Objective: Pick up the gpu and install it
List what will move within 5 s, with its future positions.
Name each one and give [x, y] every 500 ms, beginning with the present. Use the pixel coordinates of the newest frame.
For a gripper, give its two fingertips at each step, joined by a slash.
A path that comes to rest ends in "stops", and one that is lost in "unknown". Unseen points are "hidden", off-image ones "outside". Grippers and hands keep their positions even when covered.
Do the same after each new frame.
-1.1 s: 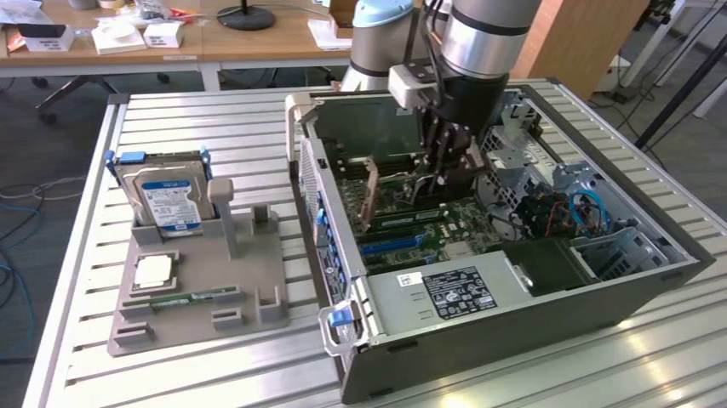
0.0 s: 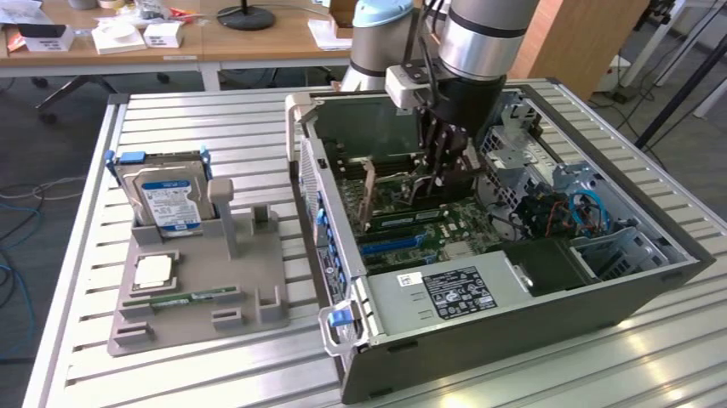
graphics card with metal bracket: [413, 194] [413, 194] [413, 195] [412, 198] [411, 199] [410, 200] [409, 201] [407, 204] [406, 206] stops
gripper: [426, 184]/[431, 192] [426, 184]/[430, 193] [425, 185]/[430, 193] [425, 187]/[429, 196] [424, 189]/[429, 197] [424, 189]/[428, 198] [421, 190]/[426, 198] [420, 193]/[424, 202] [418, 196]/[423, 205] stops

